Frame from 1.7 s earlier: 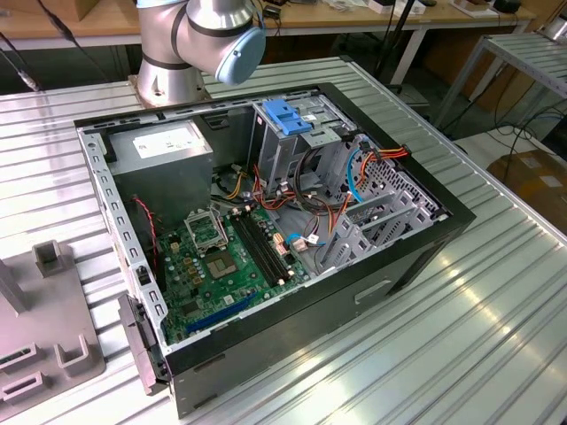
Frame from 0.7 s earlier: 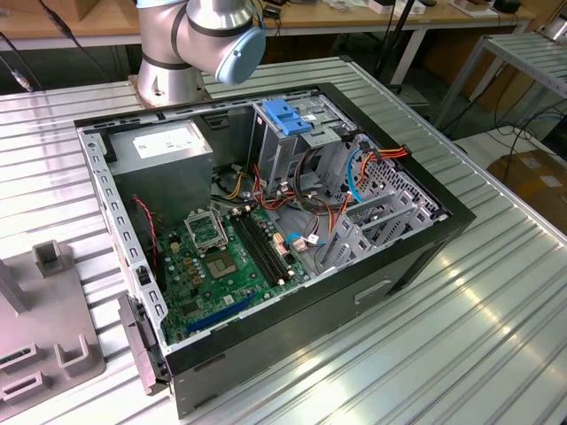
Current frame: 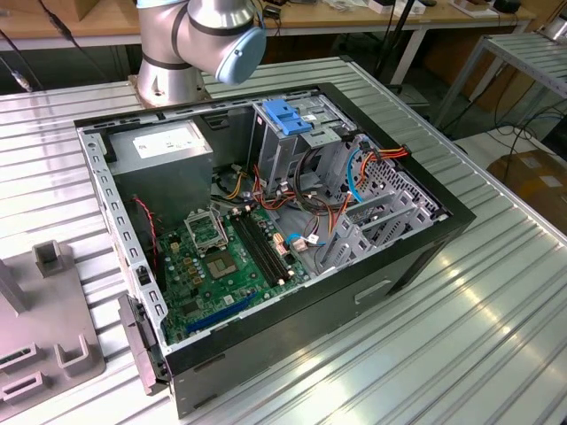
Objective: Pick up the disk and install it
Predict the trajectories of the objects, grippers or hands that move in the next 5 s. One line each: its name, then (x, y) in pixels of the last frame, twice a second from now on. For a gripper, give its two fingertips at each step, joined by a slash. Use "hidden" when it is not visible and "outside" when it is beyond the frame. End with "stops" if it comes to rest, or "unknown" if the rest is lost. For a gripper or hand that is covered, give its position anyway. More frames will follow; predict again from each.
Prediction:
hard disk in blue caddy: hidden hidden hidden hidden hidden hidden (3, 144) (4, 136) (6, 125) (8, 114) (10, 104)

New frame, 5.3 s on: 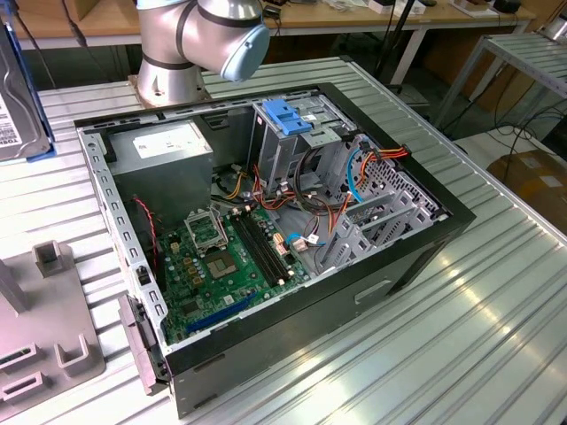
hard disk in blue caddy: (11, 97) (15, 90) (20, 85) (25, 83) (35, 80) (48, 79) (61, 77) (74, 75) (87, 74) (100, 73) (112, 72)
gripper: outside outside outside outside outside (5, 41)/(10, 57) (21, 39)/(26, 56) (33, 39)/(39, 54) (46, 37)/(52, 53) (65, 36)/(72, 51) (81, 35)/(88, 49)

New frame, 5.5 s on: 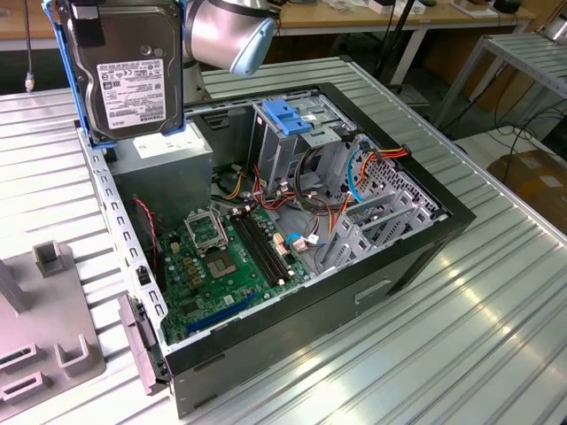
hard disk in blue caddy: (125, 72) (133, 72) (140, 73) (148, 74) (157, 74) (171, 73) (184, 73) (194, 75) (202, 78) (211, 81) (225, 85)
gripper: (89, 35)/(97, 49) (95, 37)/(103, 52) (101, 40)/(110, 54) (110, 40)/(118, 55) (124, 40)/(133, 54) (140, 39)/(150, 53) (154, 38)/(164, 52) (164, 42)/(174, 56) (172, 45)/(183, 59) (181, 49)/(191, 63) (195, 54)/(206, 69)

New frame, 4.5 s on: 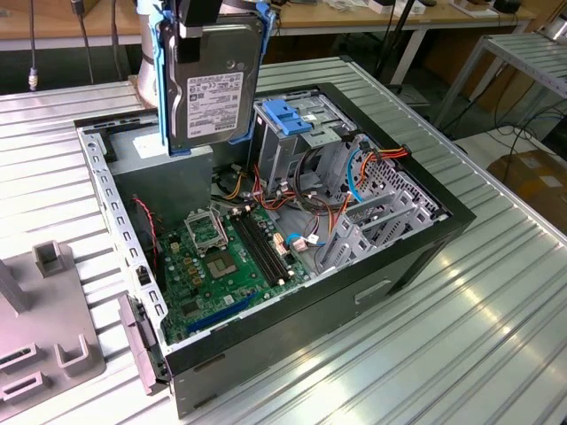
hard disk in blue caddy: (211, 81) (225, 85) (236, 87) (243, 89) (244, 89) (244, 90) (245, 91) (249, 95) (253, 99) (256, 102) (260, 105)
gripper: (181, 49)/(191, 63) (195, 54)/(206, 69) (207, 55)/(218, 70) (213, 56)/(225, 71) (214, 56)/(226, 71) (214, 56)/(226, 71) (215, 57)/(227, 72) (220, 62)/(232, 76) (224, 66)/(237, 81) (228, 69)/(240, 84) (230, 71)/(243, 86)

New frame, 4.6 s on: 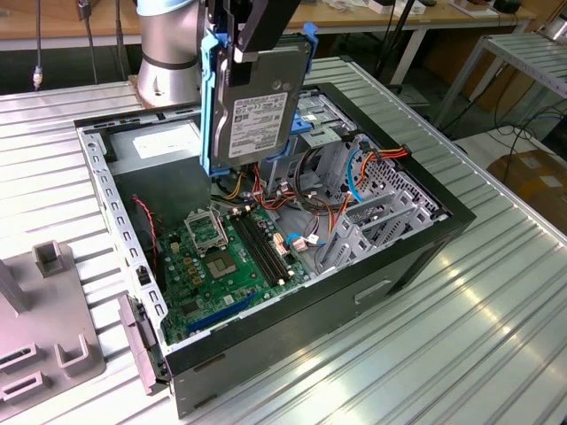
hard disk in blue caddy: (257, 103) (260, 105) (264, 108) (268, 110) (278, 110) (285, 111) (291, 111) (296, 113) (301, 116) (306, 119) (307, 120)
gripper: (228, 69)/(241, 85) (230, 71)/(243, 87) (234, 74)/(247, 89) (241, 76)/(254, 92) (248, 76)/(262, 92) (258, 76)/(272, 91) (265, 77)/(279, 92) (272, 82)/(287, 97) (277, 84)/(292, 101) (281, 86)/(296, 102) (283, 86)/(297, 102)

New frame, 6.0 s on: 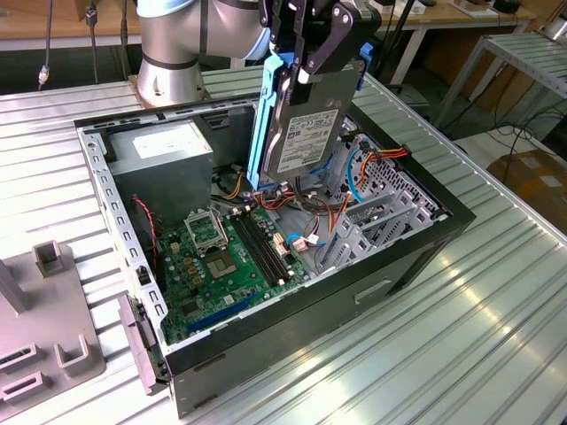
hard disk in blue caddy: (309, 120) (315, 123) (321, 126) (327, 129) (333, 132) (344, 133) (363, 130) (379, 128) (390, 130) (398, 138) (403, 144)
gripper: (283, 86)/(298, 102) (288, 85)/(303, 101) (295, 85)/(311, 100) (303, 92)/(319, 108) (311, 98)/(327, 115) (323, 99)/(339, 115) (342, 96)/(359, 112) (360, 94)/(377, 109) (374, 98)/(391, 113) (379, 107)/(395, 122) (389, 115)/(406, 130)

